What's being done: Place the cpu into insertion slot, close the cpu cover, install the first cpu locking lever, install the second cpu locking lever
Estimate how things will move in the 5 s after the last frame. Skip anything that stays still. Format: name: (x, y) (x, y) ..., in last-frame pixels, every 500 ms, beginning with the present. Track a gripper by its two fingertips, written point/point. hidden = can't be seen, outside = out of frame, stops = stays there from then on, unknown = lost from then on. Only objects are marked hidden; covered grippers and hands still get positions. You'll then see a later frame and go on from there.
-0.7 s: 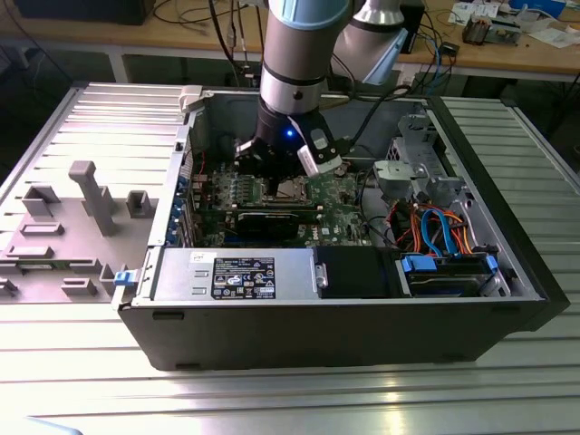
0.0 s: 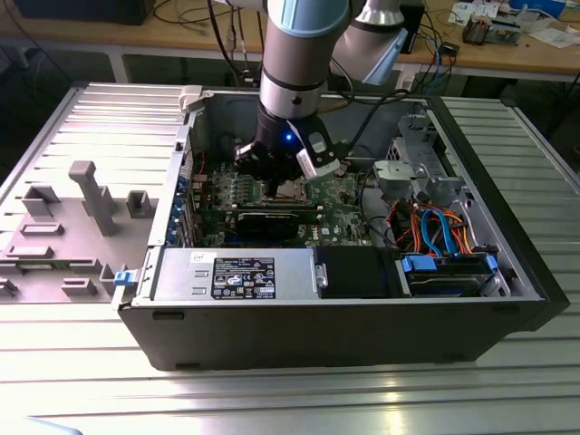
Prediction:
gripper: (271, 193)/(271, 193) (270, 193)/(270, 193) (269, 195)/(269, 195) (267, 197)/(266, 197) (265, 199)/(265, 199) (263, 201)/(263, 201) stops

